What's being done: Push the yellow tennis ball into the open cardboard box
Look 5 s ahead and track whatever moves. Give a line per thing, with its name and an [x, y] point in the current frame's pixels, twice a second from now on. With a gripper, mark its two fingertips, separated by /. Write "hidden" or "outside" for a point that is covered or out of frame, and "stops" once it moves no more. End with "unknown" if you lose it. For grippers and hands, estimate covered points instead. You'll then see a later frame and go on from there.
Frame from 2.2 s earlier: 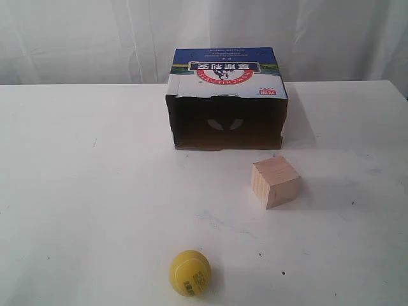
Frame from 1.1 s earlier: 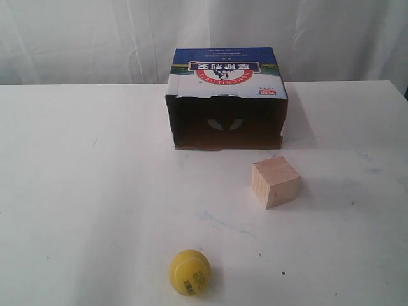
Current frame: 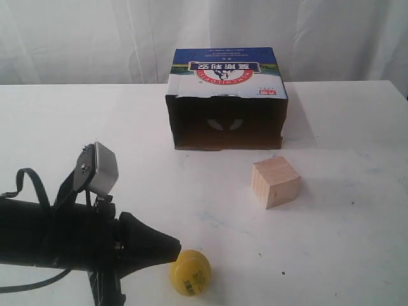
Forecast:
yellow tennis ball: [190, 273] [190, 273] [190, 273] [190, 273] [191, 271] [196, 252] [196, 240] [201, 229] [204, 217] [206, 203] [218, 189]
robot's left gripper: [183, 263]/[184, 266] [196, 271]/[197, 274] [201, 277]/[202, 280] [198, 301]/[199, 304] [198, 303]/[199, 305] [209, 257]/[211, 259] [222, 206]/[223, 208] [222, 228]/[223, 230] [230, 204]/[232, 206] [230, 180]/[231, 182] [243, 190]/[245, 191]
robot's right gripper: outside outside outside [341, 233]/[341, 233] [320, 235]/[320, 235] [297, 230]/[297, 230] [297, 227]/[297, 227] [288, 225]/[288, 225] stops

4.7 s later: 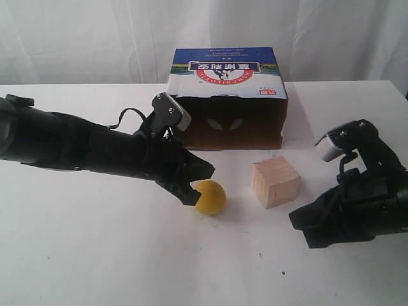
yellow tennis ball: [208, 198] [226, 182] [229, 171] [227, 163] [225, 157] [224, 154] [226, 155] [228, 153] [231, 152] [229, 152] [221, 139]
robot's left gripper: [231, 171]/[232, 173] [247, 189]/[249, 190] [261, 164]/[263, 166] [255, 159]/[257, 160] [239, 130]/[241, 131] [240, 122]/[242, 123] [240, 106]/[242, 108] [226, 125]/[227, 127] [245, 181]/[246, 183] [255, 186]/[256, 188] [253, 184]/[254, 186]
robot's right gripper: [289, 222]/[289, 222] [287, 226]/[287, 226] [278, 249]/[278, 249] [278, 249]/[278, 249] [278, 249]/[278, 249] [279, 247]/[279, 247] [279, 246]/[279, 246] [279, 246]/[279, 246] [281, 242]/[281, 242] stops

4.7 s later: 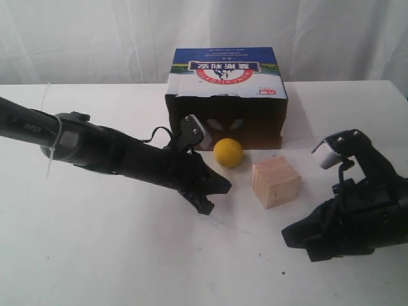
yellow tennis ball: [228, 153] [218, 132] [208, 112] [203, 96] [208, 96] [208, 100] [207, 102] [209, 101] [209, 97] [205, 94] [198, 92]
robot's left gripper: [252, 186]/[253, 187] [259, 177]/[261, 179] [254, 99]/[255, 101] [240, 131]/[241, 132] [189, 136]/[191, 137] [49, 60]/[52, 61] outside outside outside outside outside
robot's right gripper: [282, 240]/[282, 240] [283, 241]/[283, 241] [291, 260]/[291, 260] [291, 260]/[291, 260] [311, 242]/[311, 242] [348, 186]/[348, 186] outside outside outside outside outside

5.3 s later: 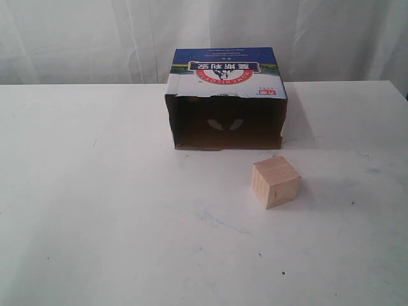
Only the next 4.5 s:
yellow tennis ball: [194, 91] [195, 91] [198, 92] [200, 94] [203, 97] [201, 98] stops

